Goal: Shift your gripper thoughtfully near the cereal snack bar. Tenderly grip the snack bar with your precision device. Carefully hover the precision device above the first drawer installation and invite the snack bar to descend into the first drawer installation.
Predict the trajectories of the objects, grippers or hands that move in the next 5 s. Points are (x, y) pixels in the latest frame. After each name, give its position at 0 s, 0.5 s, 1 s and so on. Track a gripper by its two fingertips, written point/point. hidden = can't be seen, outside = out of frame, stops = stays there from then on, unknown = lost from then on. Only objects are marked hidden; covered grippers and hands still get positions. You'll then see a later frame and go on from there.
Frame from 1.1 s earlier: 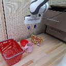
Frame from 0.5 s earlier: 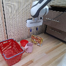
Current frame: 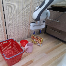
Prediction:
yellow and red cereal snack box: (37, 40) (37, 40) (37, 41) (37, 41) (37, 39) (37, 33) (38, 24) (38, 16) (41, 8) (46, 2) (52, 0)
gripper: (40, 32)/(35, 33) (39, 36)/(35, 37) (38, 39)/(34, 40) (38, 39)/(34, 40) (37, 38)/(36, 38) (38, 31)/(37, 31) (39, 23)/(37, 23) (38, 14)/(36, 14) (40, 5)/(38, 6) outside outside

